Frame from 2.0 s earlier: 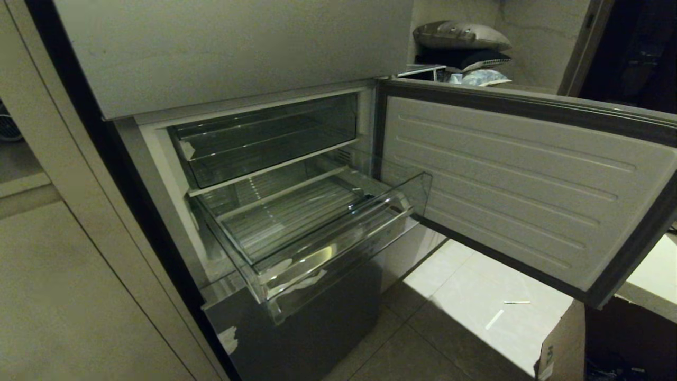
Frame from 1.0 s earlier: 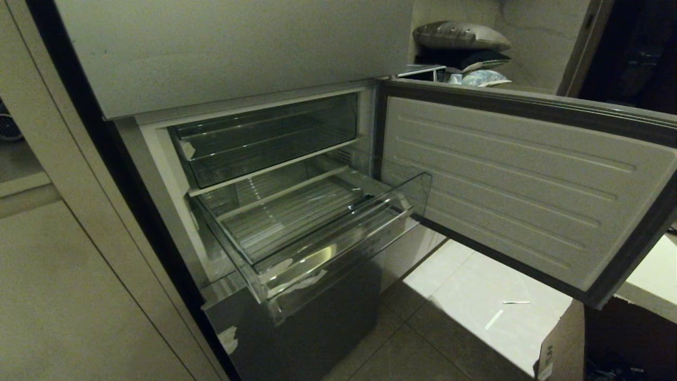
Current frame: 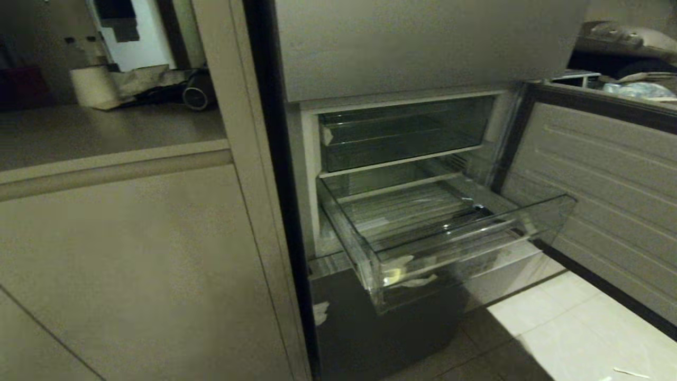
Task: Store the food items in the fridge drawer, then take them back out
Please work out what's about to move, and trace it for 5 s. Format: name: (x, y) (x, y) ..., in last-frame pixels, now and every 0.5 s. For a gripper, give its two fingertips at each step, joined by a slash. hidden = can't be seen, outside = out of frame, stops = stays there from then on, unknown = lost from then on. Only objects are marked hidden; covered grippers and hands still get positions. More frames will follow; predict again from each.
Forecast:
clear plastic fridge drawer: (439, 226) (499, 234) (499, 234) (488, 225) (473, 213) (460, 197) (457, 194) (457, 194) (429, 191) (347, 189) (271, 196)
silver fridge door with white lining: (626, 198) (661, 211) (661, 211) (661, 211) (661, 211) (661, 211) (661, 211) (661, 211) (641, 203) (576, 190) (514, 179)
right black gripper: outside (620, 340)/(623, 335) (569, 315)/(570, 310) (538, 278)/(540, 274) (505, 243)/(507, 239) (468, 209)/(470, 205) (473, 215)/(475, 211) (545, 224)/(547, 220) (605, 289)/(608, 284) (648, 297)/(652, 292) outside

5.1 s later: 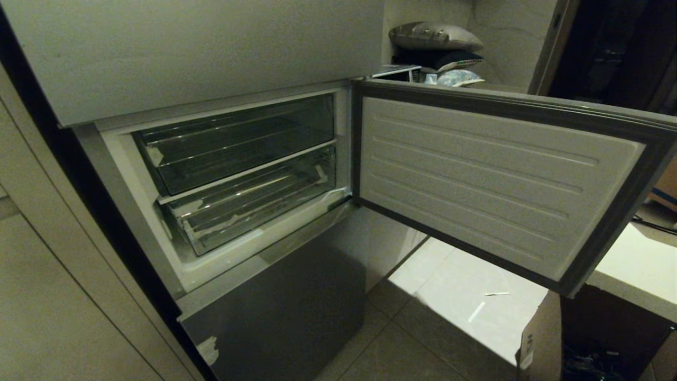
silver fridge door with white lining: (498, 176) (498, 176) (498, 176) (498, 176) (498, 176) (498, 176) (500, 178) (503, 186) (502, 200) (489, 216) (460, 232)
right black gripper: outside outside outside outside outside outside outside outside (626, 206)/(629, 201) (585, 204)/(588, 199) (519, 202)/(522, 197)

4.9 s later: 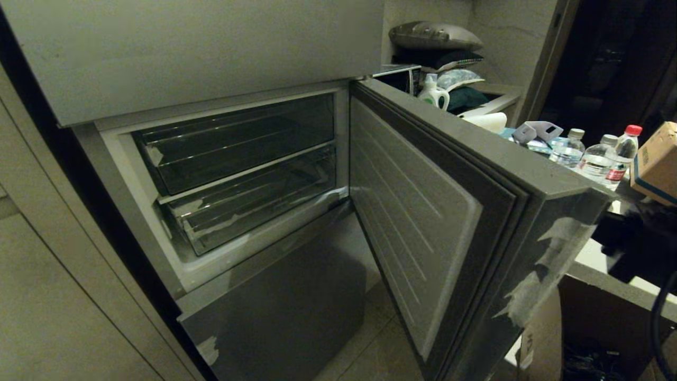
clear plastic fridge drawer: (252, 198) (252, 198) (248, 199) (315, 194) (383, 188) (384, 188) hidden hidden hidden hidden hidden
silver fridge door with white lining: (471, 230) (430, 239) (400, 240) (408, 221) (417, 201) (413, 196) (403, 176) stops
right black gripper: (538, 203)/(542, 198) (469, 200)/(471, 195) (420, 198)/(422, 193) (413, 204)/(415, 199) (406, 211)/(408, 205) (403, 173)/(405, 169) (370, 148)/(373, 144) (423, 180)/(427, 175) (469, 208)/(473, 202) outside outside

